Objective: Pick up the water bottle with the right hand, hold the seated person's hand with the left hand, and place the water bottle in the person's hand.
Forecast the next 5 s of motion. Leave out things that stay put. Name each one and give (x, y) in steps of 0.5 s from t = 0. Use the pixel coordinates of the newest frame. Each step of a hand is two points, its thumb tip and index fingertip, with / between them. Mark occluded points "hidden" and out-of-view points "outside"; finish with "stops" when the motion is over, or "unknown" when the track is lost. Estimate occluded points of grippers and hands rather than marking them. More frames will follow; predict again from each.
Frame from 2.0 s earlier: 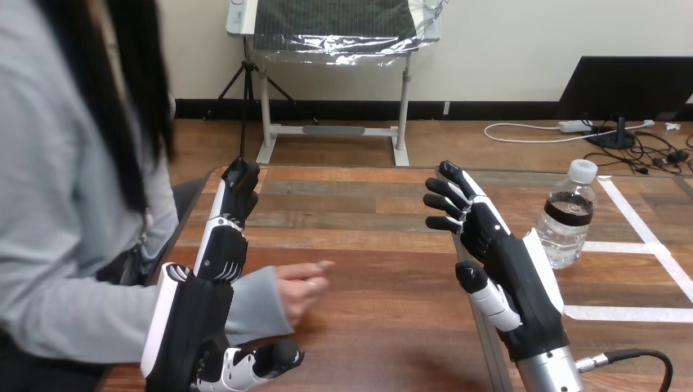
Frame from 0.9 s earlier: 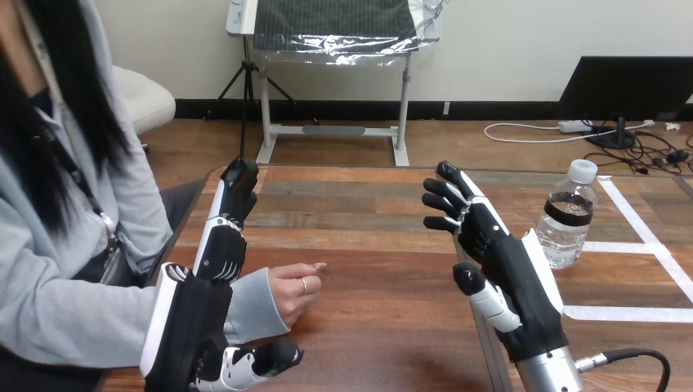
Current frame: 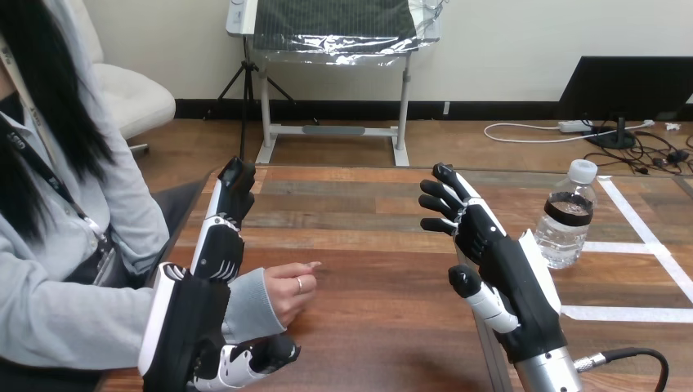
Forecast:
left robot hand: (296, 350)/(237, 159) (295, 348)/(233, 159) (295, 347)/(233, 160) (293, 343)/(229, 159) (294, 341)/(228, 158) (294, 341)/(225, 158) (291, 340)/(223, 157) (289, 339)/(222, 157) (287, 338)/(220, 156) (281, 338)/(214, 155) (278, 336)/(209, 152)
right robot hand: (456, 273)/(436, 169) (455, 274)/(436, 170) (458, 273)/(440, 170) (467, 269)/(453, 164) (492, 249)/(494, 147) (532, 219)/(562, 120) (563, 196)/(613, 107) (580, 182)/(633, 114) (577, 177)/(633, 132) (580, 169)/(640, 142) (578, 172)/(638, 158)

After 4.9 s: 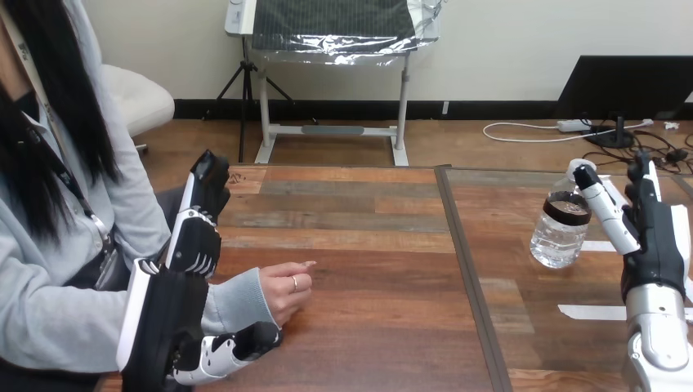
clear water bottle with black band: (566, 218) (566, 218) (566, 218) (564, 217) (561, 215) (559, 214) (556, 214) (554, 213) (547, 212) (531, 209) (515, 206)
left robot hand: (278, 336)/(209, 152) (276, 339)/(208, 152) (274, 343)/(207, 159) (272, 345)/(205, 158) (270, 347)/(202, 158) (269, 349)/(200, 157) (268, 355)/(196, 159) (267, 362)/(192, 161) (260, 371)/(185, 165) (243, 381)/(170, 171) (225, 390)/(155, 177)
right robot hand: (579, 171)/(640, 155) (572, 175)/(631, 170) (564, 178)/(625, 177) (554, 183)/(617, 180) (543, 188)/(609, 184) (533, 194)/(601, 187) (527, 195)/(597, 186) (522, 197)/(595, 185) (517, 198)/(587, 188) (507, 199)/(565, 194) (498, 199)/(543, 200)
human hand with ring: (314, 263)/(310, 282) (284, 237)/(338, 272) (265, 264)/(315, 277) (270, 268)/(307, 280) (274, 271)/(299, 282) (278, 275)/(290, 285) (282, 265)/(289, 281) (281, 263)/(291, 269) (280, 266)/(295, 257) (290, 261)/(295, 263) (300, 256)/(296, 269)

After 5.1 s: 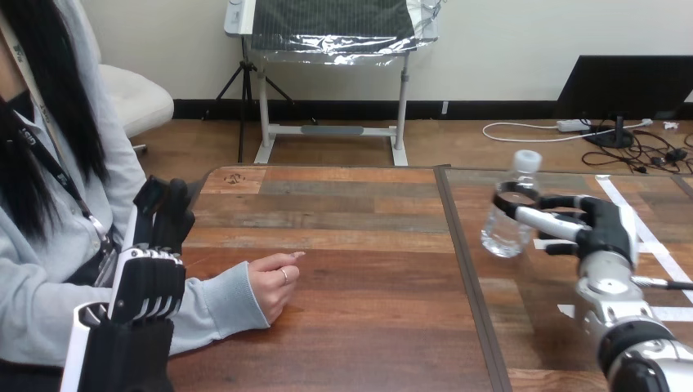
clear water bottle with black band: (512, 206) (506, 205) (499, 203) stops
left robot hand: (222, 390)/(152, 179) (232, 390)/(162, 175) (243, 390)/(173, 171) (252, 390)/(183, 168) (259, 388)/(193, 165) (267, 385)/(202, 162) (279, 379)/(209, 159) (276, 374)/(213, 159) (270, 368)/(208, 160) (272, 364)/(211, 159) (273, 364)/(218, 160)
right robot hand: (496, 199)/(538, 201) (490, 196)/(530, 198) (483, 193)/(522, 194) (481, 194)/(518, 194) (483, 200)/(518, 199) (485, 207)/(518, 205) (492, 218)/(522, 215) (498, 225)/(528, 223) (509, 228)/(540, 224) (505, 223)/(544, 197) (492, 203)/(545, 151)

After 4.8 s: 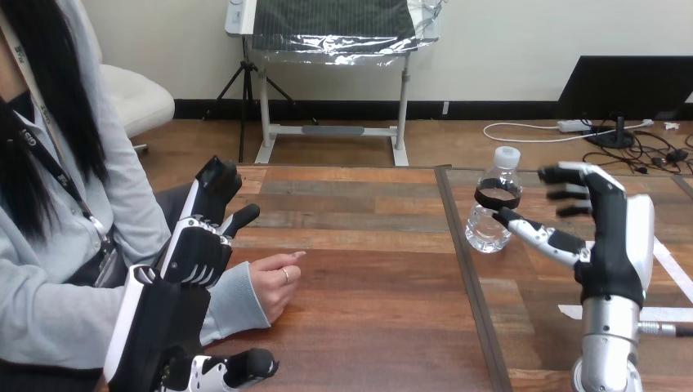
left robot hand: (274, 364)/(215, 159) (272, 364)/(221, 160) (276, 368)/(225, 165) (280, 372)/(229, 169) (283, 374)/(230, 171) (287, 377)/(231, 173) (291, 380)/(234, 176) (286, 388)/(233, 175) (275, 390)/(228, 180) (265, 390)/(223, 190) (263, 390)/(222, 197)
right robot hand: (498, 214)/(540, 173) (484, 185)/(552, 117) (475, 156)/(544, 78) (466, 126)/(535, 39) (453, 109)/(512, 26) (447, 104)/(499, 29) (445, 109)/(492, 46) (444, 126)/(491, 75) (448, 144)/(496, 98) (453, 162)/(501, 116) (456, 179)/(498, 131)

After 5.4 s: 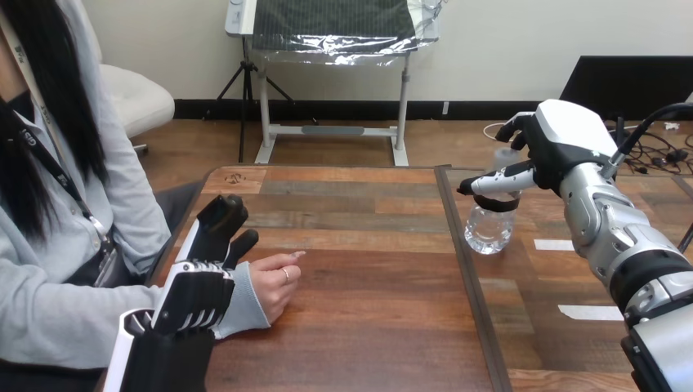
clear water bottle with black band: (494, 205) (494, 205) (494, 206) (494, 206) (494, 206) (492, 210) (490, 216) (491, 222) stops
left robot hand: (263, 390)/(222, 198) (262, 390)/(225, 205) (260, 390)/(227, 211) (260, 390)/(228, 213) (260, 390)/(231, 213) (259, 390)/(228, 211) (256, 390)/(221, 208) (259, 390)/(221, 200) (262, 390)/(223, 195) stops
right robot hand: (459, 187)/(497, 136) (457, 185)/(496, 137) (455, 183)/(496, 138) (451, 180)/(495, 139) (450, 177)/(495, 139) (448, 182)/(494, 146) (447, 192)/(490, 157) (445, 199)/(486, 165) (445, 199)/(485, 162) (449, 196)/(488, 156) (458, 198)/(493, 160)

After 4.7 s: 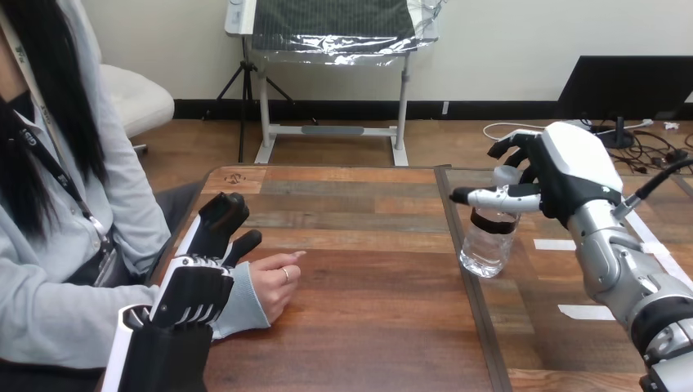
clear water bottle with black band: (492, 224) (493, 226) (499, 232) (503, 236) (502, 236) (497, 235) (486, 222) (471, 203) (455, 187) (445, 179) (443, 179)
left robot hand: (262, 390)/(224, 195) (262, 390)/(228, 196) (255, 390)/(220, 195) (251, 390)/(215, 195) (253, 390)/(217, 195) (256, 390)/(219, 195) (273, 388)/(229, 197) (298, 382)/(243, 200) (300, 381)/(241, 210) (280, 385)/(227, 225) (258, 390)/(218, 238)
right robot hand: (452, 195)/(491, 154) (462, 200)/(495, 164) (469, 208)/(500, 175) (473, 212)/(503, 182) (473, 212)/(504, 183) (470, 211)/(501, 182) (461, 199)/(493, 169) (449, 180)/(483, 148) (437, 164)/(470, 132) (429, 155)/(462, 123) (428, 155)/(459, 123)

